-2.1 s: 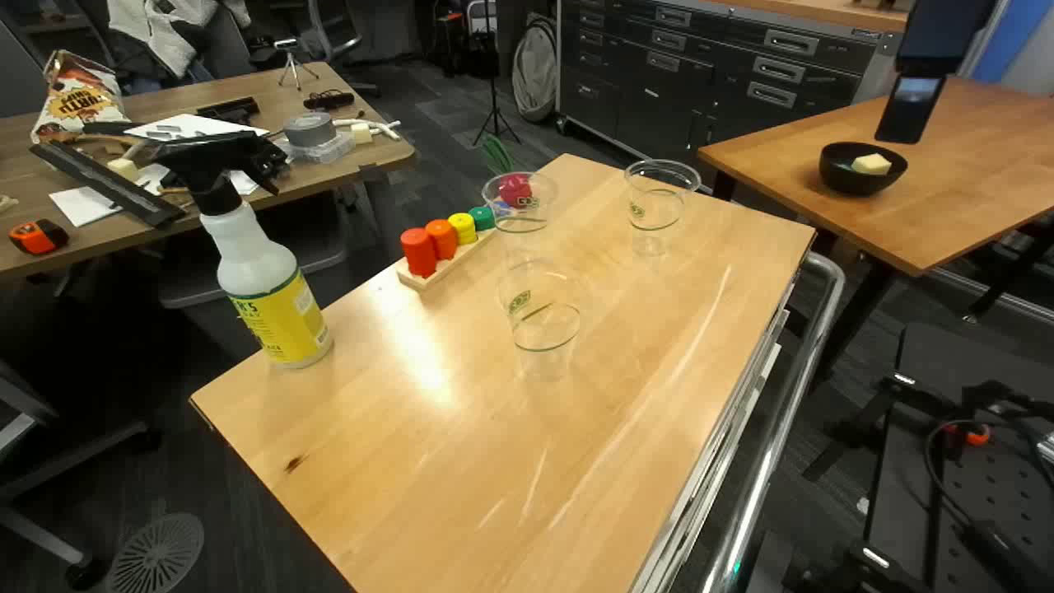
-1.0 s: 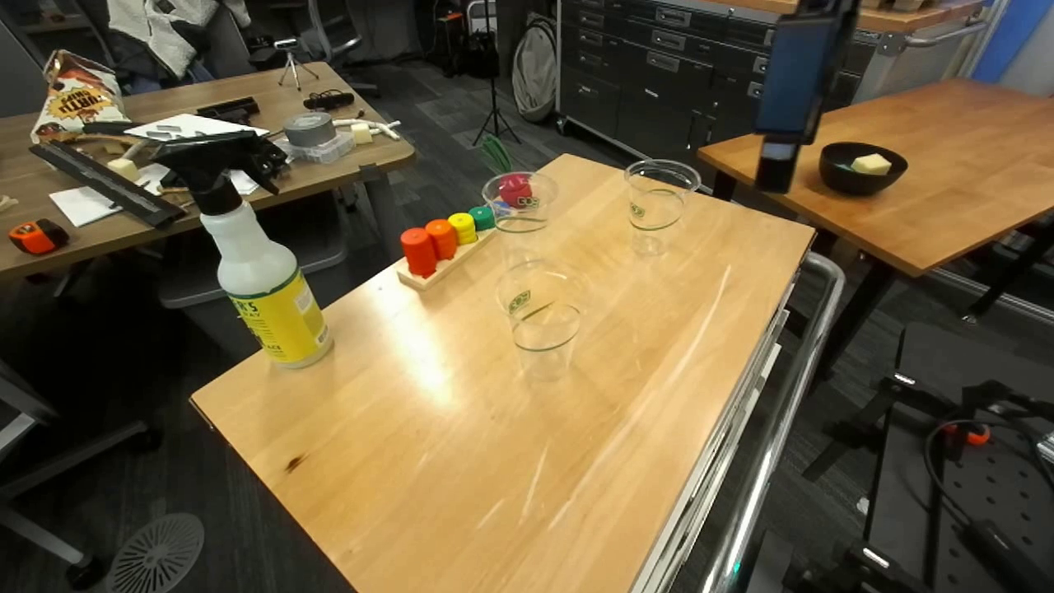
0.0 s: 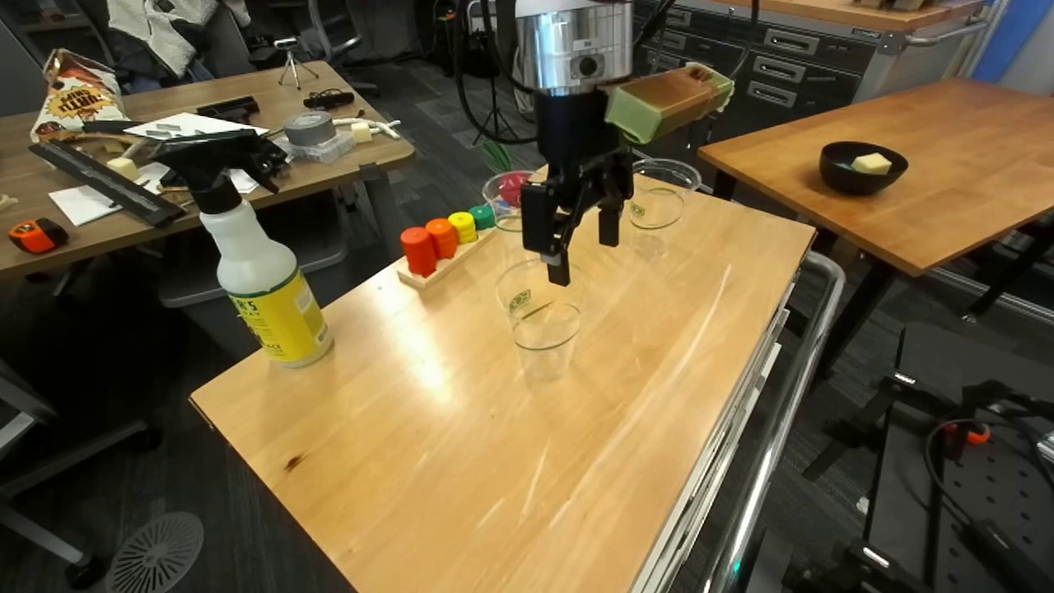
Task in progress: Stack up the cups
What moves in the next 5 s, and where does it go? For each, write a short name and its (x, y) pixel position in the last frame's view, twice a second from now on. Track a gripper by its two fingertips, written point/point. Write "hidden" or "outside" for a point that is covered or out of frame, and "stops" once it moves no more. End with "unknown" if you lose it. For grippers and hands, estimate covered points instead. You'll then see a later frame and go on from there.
clear plastic cup with green logo: (543, 318) (543, 319) (548, 308) (554, 265) (543, 197) (531, 129) (521, 138) (523, 164) (524, 203) (524, 214) (522, 212)
gripper: (607, 250)/(562, 287) (580, 285)/(555, 304) (575, 304)/(572, 305) (593, 245)/(591, 246) (587, 120)/(585, 121) (566, 112)/(563, 112) (549, 134)/(547, 134) (554, 161)/(552, 162) (573, 163)/(541, 170) (581, 160)/(528, 173) (575, 190)/(536, 204)

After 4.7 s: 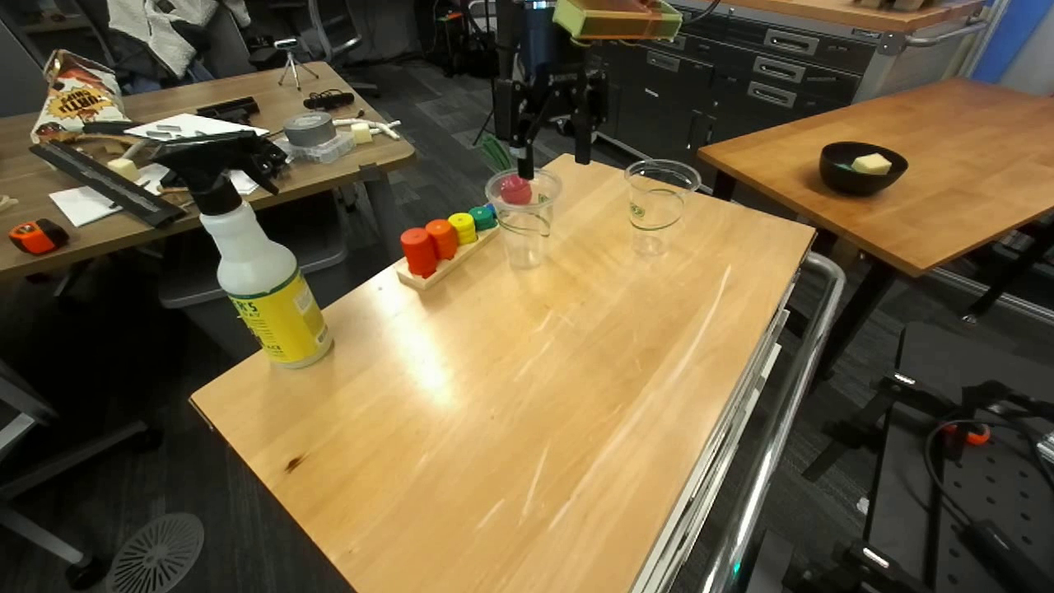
clear plastic cup with green logo: (524, 214) (521, 211) (518, 209) (523, 166) (576, 90) (672, 87) (712, 93) (710, 94) (685, 105) (678, 139) (672, 173)
clear plastic cup with green logo: (524, 219) (522, 216) (520, 214) (525, 172) (576, 97) (669, 94) (709, 100) (707, 100) (683, 110) (677, 144) (670, 178)
gripper: (582, 168)/(530, 183) (568, 196)/(538, 206) (547, 195)/(542, 197) (548, 164)/(543, 165) (610, 70)/(605, 68) (722, 67)/(717, 65) (764, 89)/(759, 87) (754, 92)/(749, 90) (723, 102)/(719, 100) (702, 138)/(697, 137) (695, 164)/(686, 162)

